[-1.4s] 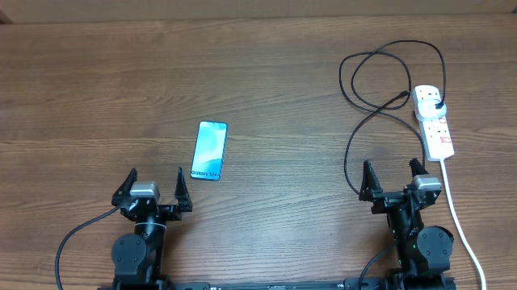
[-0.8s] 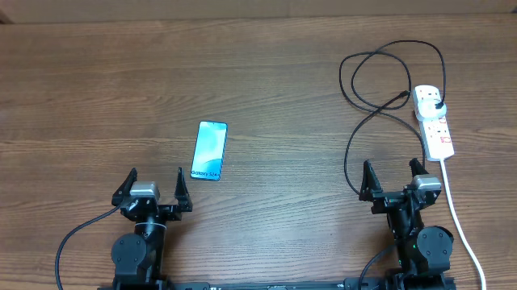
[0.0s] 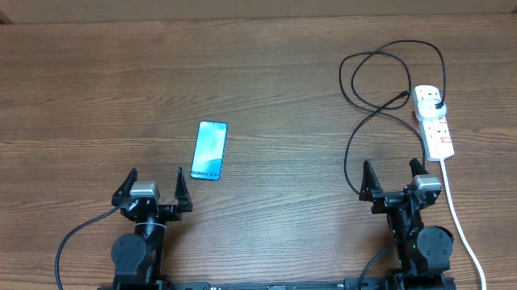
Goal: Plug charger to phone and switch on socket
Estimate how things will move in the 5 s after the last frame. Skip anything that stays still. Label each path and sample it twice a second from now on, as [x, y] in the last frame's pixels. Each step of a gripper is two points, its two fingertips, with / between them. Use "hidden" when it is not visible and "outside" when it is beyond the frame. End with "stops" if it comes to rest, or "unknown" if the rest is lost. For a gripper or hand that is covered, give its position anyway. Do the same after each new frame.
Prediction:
robot's left gripper: [136, 171]/[179, 170] [136, 171]/[180, 170] [137, 173]/[180, 171] [134, 167]/[179, 167] [155, 138]/[198, 140] [178, 132]/[221, 137] [185, 146]/[223, 151] [193, 155]/[228, 162] [192, 146]/[226, 151] [193, 144]/[227, 149] [197, 145]/[231, 149]

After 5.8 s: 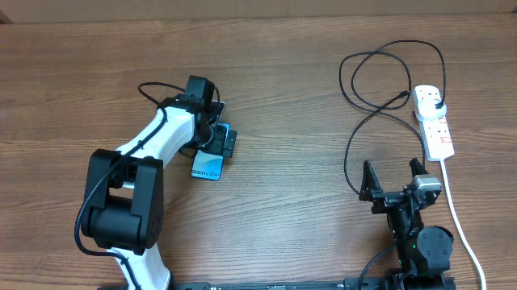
blue-screen Galaxy phone: [211, 151] [212, 152] [211, 156] [211, 158] [211, 158] [211, 158] [214, 159] [220, 163] [228, 169] [252, 172] [271, 163]
robot's left gripper: [197, 144]/[230, 150] [200, 146]/[227, 151] [195, 156]/[226, 152] [194, 160]/[229, 153] [194, 166]/[229, 158] [195, 164]/[225, 157] [201, 164]/[227, 157] [208, 173]/[234, 165] [217, 179]/[243, 170] [243, 183]/[265, 171] [266, 173]/[279, 155]

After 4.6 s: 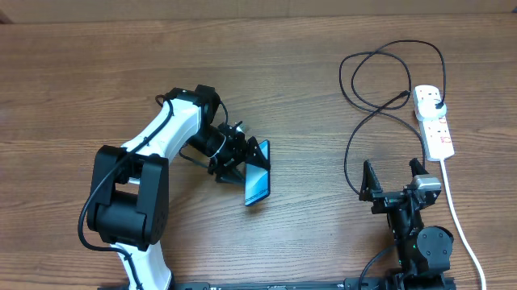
blue-screen Galaxy phone: [258, 172] [274, 161] [278, 153] [280, 149] [281, 145] stops
robot's left gripper: [250, 181]/[270, 167] [268, 171]/[280, 153] [274, 164]/[282, 144] [277, 157]/[283, 138] [278, 154]/[284, 135] stops
robot's right gripper: [369, 162]/[412, 160] [369, 162]/[412, 160] [366, 162]/[404, 161] [342, 178]/[351, 174] [338, 190]/[356, 182] [332, 174]/[355, 181] [293, 171]/[328, 170] [264, 164]/[306, 161] [264, 158]/[298, 156] [266, 152]/[295, 152] [276, 153]/[284, 153]

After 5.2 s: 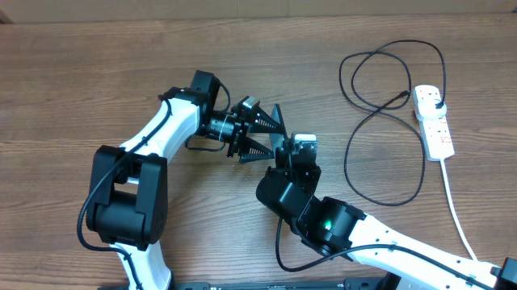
blue-screen Galaxy phone: [279, 140] [275, 143] [326, 140] [310, 149] [290, 156] [274, 163] [262, 168] [250, 184] [251, 180] [248, 179] [240, 188]
robot's left gripper: [276, 153]/[284, 131] [273, 154]/[284, 125] [234, 137]/[240, 106] [200, 178]/[222, 161] [184, 195]/[215, 190] [221, 179]/[225, 154] [245, 186]/[247, 157] [245, 178]/[246, 156] [252, 175]/[253, 167] [252, 172]/[252, 171] [236, 191]/[236, 191]
robot's right gripper: [283, 151]/[283, 151] [283, 154]/[283, 154] [351, 161]/[351, 161] [305, 160]/[305, 160] [288, 170]/[288, 170] [281, 171]/[281, 171] [270, 172]/[270, 172] [256, 189]/[256, 189] [256, 187]/[256, 187] [257, 184]/[258, 189] [264, 176]/[284, 185]

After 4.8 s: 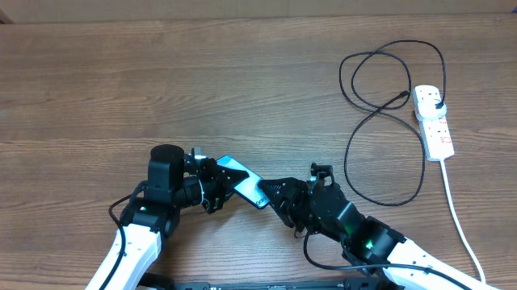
blue-screen Galaxy phone: [243, 182] [234, 198] [232, 201] [232, 201] [232, 201] [232, 201] [232, 201] [232, 201] [238, 191] [254, 168] [264, 148]
black charger cable: [389, 113] [389, 113] [389, 113] [389, 113] [388, 113] [387, 113] [386, 113] [385, 115] [384, 119] [380, 127] [377, 141]
robot's left gripper: [245, 178]/[245, 177] [231, 197]/[231, 197] [229, 197]/[230, 196] [229, 197]/[230, 197] [229, 197]/[230, 197] [229, 197]/[229, 197] [229, 197]/[229, 197] [229, 197]/[229, 197] [231, 193]/[231, 193] [258, 161]/[258, 161] [273, 139]/[273, 139]
robot's right gripper: [262, 183]/[269, 194] [291, 168]/[322, 179] [357, 115]/[391, 137] [379, 85]/[400, 100] [382, 93]/[399, 105] [385, 99]/[391, 104] [386, 103]/[386, 104] [389, 101]/[390, 102] [380, 98]/[380, 98] [339, 126]/[339, 126] [324, 190]/[324, 190]

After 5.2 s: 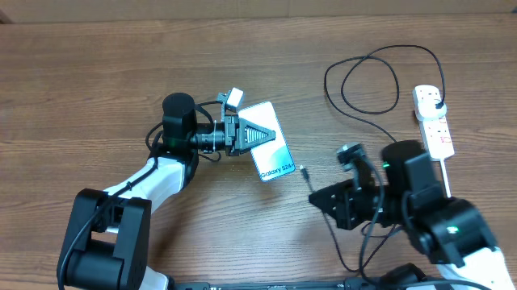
robot's left gripper: [274, 136]/[274, 135] [274, 132]/[274, 132] [274, 132]/[274, 132] [274, 134]/[274, 134] [271, 130]/[271, 130] [274, 136]/[274, 136] [274, 136]/[274, 136] [273, 135]/[273, 135] [274, 130]/[274, 130] [284, 137]/[284, 137] [291, 137]/[292, 137]
robot's right gripper: [311, 199]/[311, 199] [297, 206]/[297, 206] [290, 206]/[290, 206] [293, 202]/[293, 202] [287, 195]/[287, 195] [282, 194]/[291, 189] [279, 198]/[286, 195] [280, 191]/[280, 190] [277, 184]/[277, 183] [275, 191]/[293, 183] [310, 198]/[350, 180]

